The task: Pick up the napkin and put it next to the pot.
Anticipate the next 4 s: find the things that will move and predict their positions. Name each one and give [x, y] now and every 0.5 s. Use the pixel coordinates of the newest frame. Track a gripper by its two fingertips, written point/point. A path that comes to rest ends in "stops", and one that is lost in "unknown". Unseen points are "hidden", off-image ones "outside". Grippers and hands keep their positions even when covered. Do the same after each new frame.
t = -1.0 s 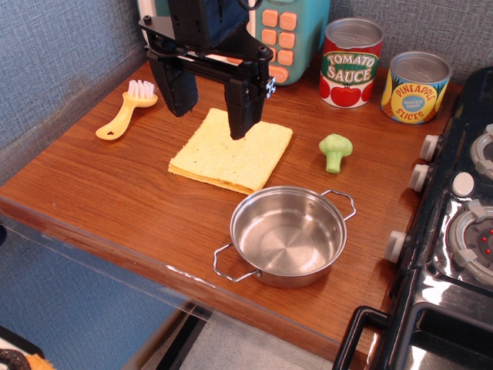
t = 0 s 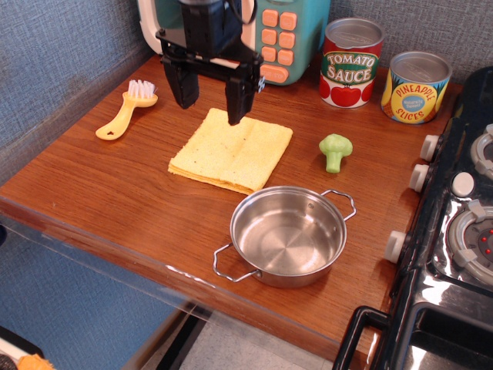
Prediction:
yellow folded napkin: [232, 150] [232, 150] [232, 150] [232, 151] [220, 166] [191, 195] [162, 221] [165, 220] [166, 220]
black robot gripper: [186, 107]/[234, 124] [198, 135]/[245, 149] [203, 151]/[248, 163] [204, 151]/[247, 164] [191, 162]/[235, 177] [161, 192]/[205, 209] [128, 224]/[174, 245] [129, 179]/[179, 200] [123, 146]/[176, 165]

